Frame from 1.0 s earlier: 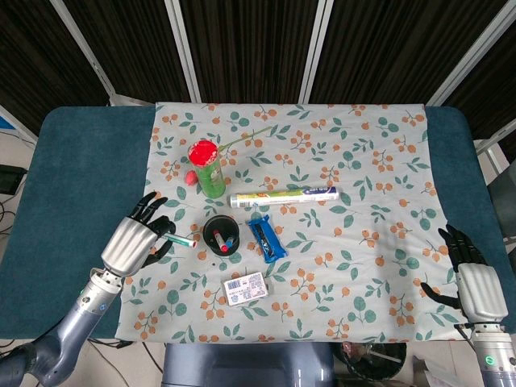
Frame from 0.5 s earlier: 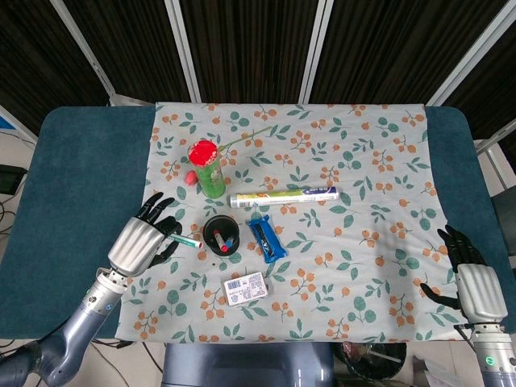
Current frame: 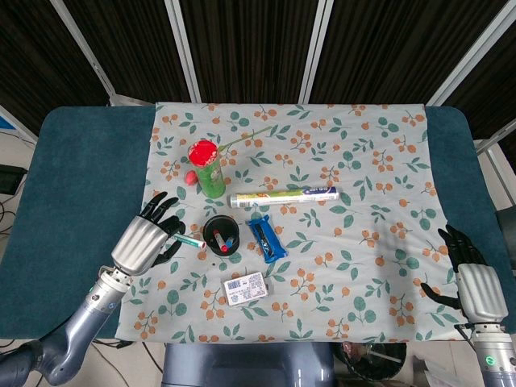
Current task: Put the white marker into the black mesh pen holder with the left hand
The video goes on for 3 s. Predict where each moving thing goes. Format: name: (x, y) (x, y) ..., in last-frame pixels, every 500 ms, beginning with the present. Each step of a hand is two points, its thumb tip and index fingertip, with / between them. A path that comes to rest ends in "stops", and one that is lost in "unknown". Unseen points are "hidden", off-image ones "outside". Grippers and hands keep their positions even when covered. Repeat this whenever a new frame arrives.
white and teal marker: (186, 239) (206, 239) (230, 229) (237, 221) (234, 223) (227, 231) (227, 231)
left robot hand: (179, 241)/(182, 231) (200, 243)/(202, 232) (230, 236)/(232, 224) (235, 227)/(237, 216) (234, 229)/(237, 219) (223, 235)/(232, 210) (214, 243)/(223, 206)

